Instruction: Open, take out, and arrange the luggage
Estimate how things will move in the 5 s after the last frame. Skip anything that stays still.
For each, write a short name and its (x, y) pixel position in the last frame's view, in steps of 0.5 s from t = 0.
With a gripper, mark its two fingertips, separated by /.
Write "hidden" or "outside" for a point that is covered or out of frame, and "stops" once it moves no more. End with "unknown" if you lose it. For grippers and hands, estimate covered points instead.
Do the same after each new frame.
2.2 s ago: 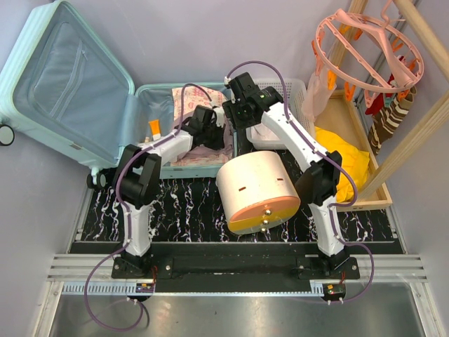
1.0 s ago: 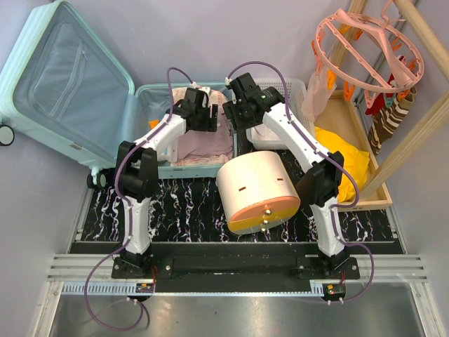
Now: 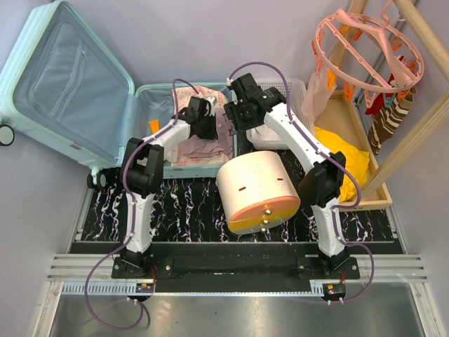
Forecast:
mauve shirt: (205, 134) (204, 134) (204, 134) (203, 134) (203, 134) (203, 134) (202, 134) (199, 131) (199, 129) (200, 126) (198, 121)
robot's left gripper: (217, 137)/(218, 137) (203, 125)/(222, 124) (166, 116)/(180, 109) (174, 131)/(182, 126) (177, 133)/(184, 129) (182, 129)/(186, 126) (177, 125)/(177, 125) (170, 120)/(170, 120) (177, 108)/(177, 108) (184, 100)/(184, 100) (184, 91)/(184, 91)
robot's right gripper: (235, 132)/(250, 127) (236, 132)/(251, 126) (233, 121)/(249, 116) (233, 122)/(249, 117) (233, 122)/(249, 117) (233, 122)/(249, 117) (228, 125)/(244, 120) (224, 134)/(239, 128) (222, 132)/(239, 128) (223, 128)/(239, 124) (235, 128)/(252, 125)

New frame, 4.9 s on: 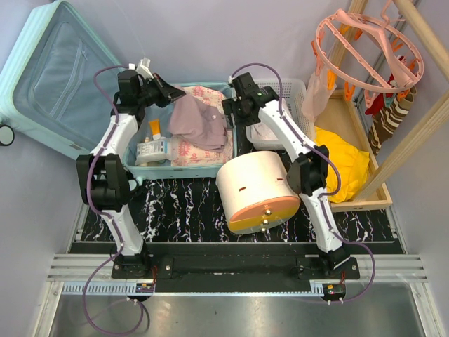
mauve shirt: (199, 123) (200, 109) (217, 87) (242, 91) (235, 98) (227, 104) (222, 109) (223, 109) (226, 108) (235, 107) (252, 105)
robot's left gripper: (183, 92)/(183, 92) (196, 81)/(196, 81) (214, 48)/(214, 48) (243, 58)/(243, 58) (200, 80)/(200, 80) (198, 95)/(198, 95) (194, 95)/(194, 95) (194, 97)/(195, 97) (197, 98)/(197, 98) (214, 95)/(214, 95) (230, 91)/(230, 91)
robot's right gripper: (230, 128)/(247, 124) (247, 116)/(265, 114) (253, 118)/(271, 116) (268, 109)/(288, 108) (257, 117)/(276, 116) (245, 116)/(263, 117) (244, 112)/(260, 115) (245, 111)/(255, 114) (250, 110)/(250, 110) (261, 104)/(261, 104) (282, 104)/(282, 104)

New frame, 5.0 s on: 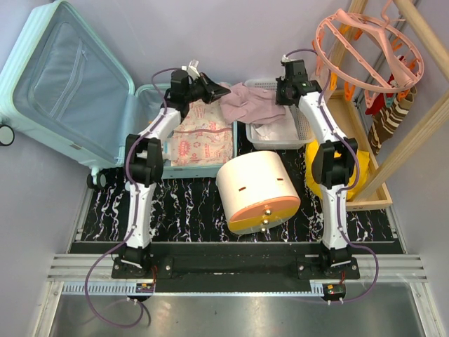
mauve shirt: (250, 105) (264, 109) (273, 113) (276, 116) stops
robot's left gripper: (229, 90)/(229, 90) (238, 95)/(238, 95) (242, 98)/(248, 87) (221, 95)/(231, 83) (202, 89)/(215, 79) (190, 90)/(205, 81) (174, 98)/(189, 87) (162, 102)/(178, 92) (156, 107)/(173, 97) (158, 122)/(175, 112) (169, 134)/(183, 126)
robot's right gripper: (279, 102)/(279, 102) (294, 106)/(294, 106) (302, 114)/(302, 114) (306, 118)/(306, 118) (302, 119)/(309, 119) (275, 114)/(290, 114) (262, 94)/(271, 94) (254, 111)/(263, 111) (258, 116)/(269, 117) (252, 110)/(267, 111) (239, 95)/(254, 94)

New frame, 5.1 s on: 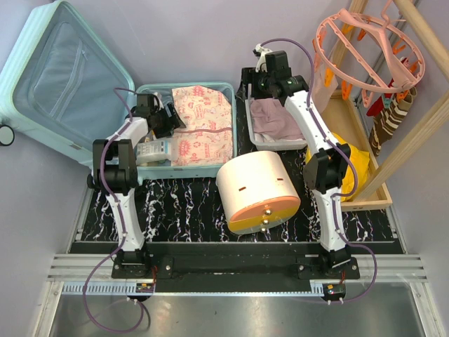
pink floral laundry bag: (202, 126) (202, 126) (202, 126) (202, 126) (201, 126) (202, 126) (202, 126) (197, 125) (193, 122) (194, 114) (196, 106)
robot's left gripper: (170, 133)/(184, 126) (181, 135)/(195, 129) (178, 135)/(195, 129) (178, 135)/(195, 130) (186, 134)/(189, 133) (193, 129)/(193, 129) (196, 108)/(196, 108) (190, 106)/(190, 106) (183, 99)/(183, 99) (193, 82)/(193, 82) (191, 76)/(191, 75)
robot's right gripper: (238, 95)/(253, 94) (237, 90)/(254, 88) (239, 88)/(256, 85) (239, 94)/(255, 90) (239, 94)/(256, 90) (240, 96)/(256, 92) (236, 99)/(252, 95) (228, 109)/(243, 106) (226, 114)/(242, 112) (229, 109)/(244, 111) (229, 97)/(241, 102)

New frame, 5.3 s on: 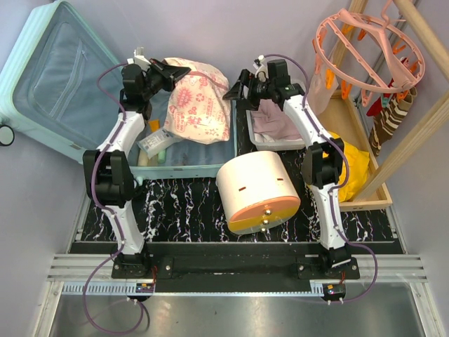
pink floral laundry bag: (197, 101) (196, 95) (197, 91) (216, 95) (236, 105) (247, 111) (252, 113) (264, 116) (269, 117) stops
robot's left gripper: (187, 68)/(188, 68) (184, 60)/(184, 60) (184, 57)/(184, 57) (199, 64)/(199, 64) (223, 85)/(223, 85) (225, 97)/(235, 88) (206, 107)/(218, 97) (199, 106)/(210, 95) (193, 108)/(204, 97) (184, 109)/(197, 99) (180, 118)/(192, 107)
robot's right gripper: (225, 98)/(236, 106) (223, 90)/(229, 99) (224, 86)/(225, 91) (245, 91)/(245, 91) (267, 100)/(267, 100) (281, 111)/(281, 111) (287, 114)/(287, 114) (301, 114)/(301, 114) (295, 115)/(308, 115) (266, 108)/(277, 107) (249, 119)/(256, 118)

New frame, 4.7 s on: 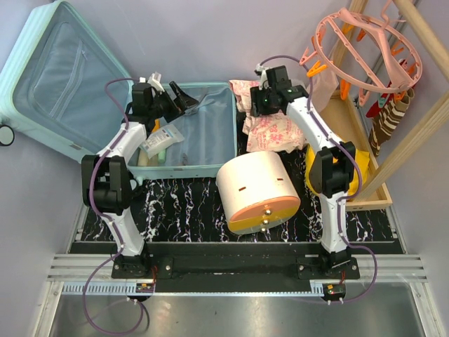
robot's left gripper: (184, 111)/(197, 101) (177, 118)/(190, 107) (176, 119)/(189, 108) (176, 118)/(189, 108) (173, 117)/(187, 107) (169, 118)/(183, 108) (166, 119)/(180, 109) (163, 116)/(176, 105) (161, 117)/(175, 105) (155, 120)/(171, 109) (149, 127)/(167, 116)
robot's right gripper: (252, 114)/(262, 112) (251, 118)/(258, 118) (267, 124)/(274, 125) (264, 128)/(274, 128) (258, 103)/(271, 103) (245, 111)/(251, 112) (251, 108)/(256, 110) (260, 109)/(264, 110) (251, 107)/(263, 110) (257, 99)/(271, 97) (272, 140)/(281, 140)

